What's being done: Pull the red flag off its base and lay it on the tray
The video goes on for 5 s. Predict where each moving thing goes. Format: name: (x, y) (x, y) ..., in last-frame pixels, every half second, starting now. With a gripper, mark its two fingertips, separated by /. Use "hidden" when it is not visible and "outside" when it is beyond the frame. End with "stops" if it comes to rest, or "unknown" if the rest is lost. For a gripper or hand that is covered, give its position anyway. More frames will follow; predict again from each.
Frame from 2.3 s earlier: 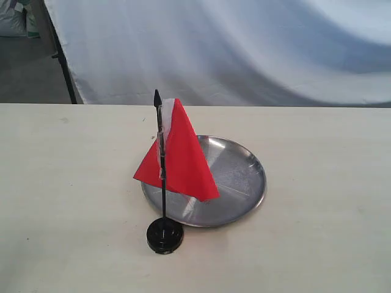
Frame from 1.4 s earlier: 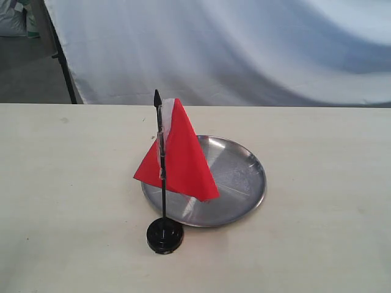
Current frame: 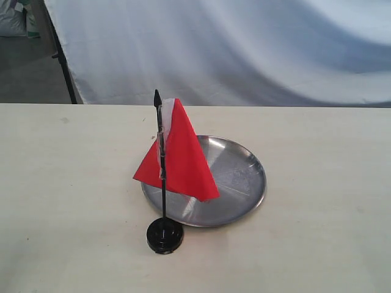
red flag on black pole: (176, 159) (176, 159) (175, 159) (174, 159) (173, 159) (178, 155) (179, 134) (243, 127) (247, 138) (235, 153) (227, 162)
robot's right gripper: outside (263, 189)/(263, 189) (221, 217)/(221, 217) (170, 214)/(196, 198) (151, 201)/(173, 189) (160, 196)/(163, 194) (155, 178)/(158, 176) (214, 161)/(216, 162) (184, 173)/(186, 174) (172, 174)/(195, 183) (154, 138)/(181, 140)

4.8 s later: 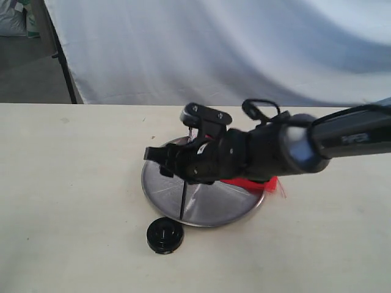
robot's right gripper: (162, 163)/(188, 168) (175, 123)/(175, 123) (252, 134)/(252, 134) (325, 201)/(326, 201) (335, 238)/(335, 238) (334, 239)/(335, 239) (344, 232)/(344, 232) outside outside outside outside

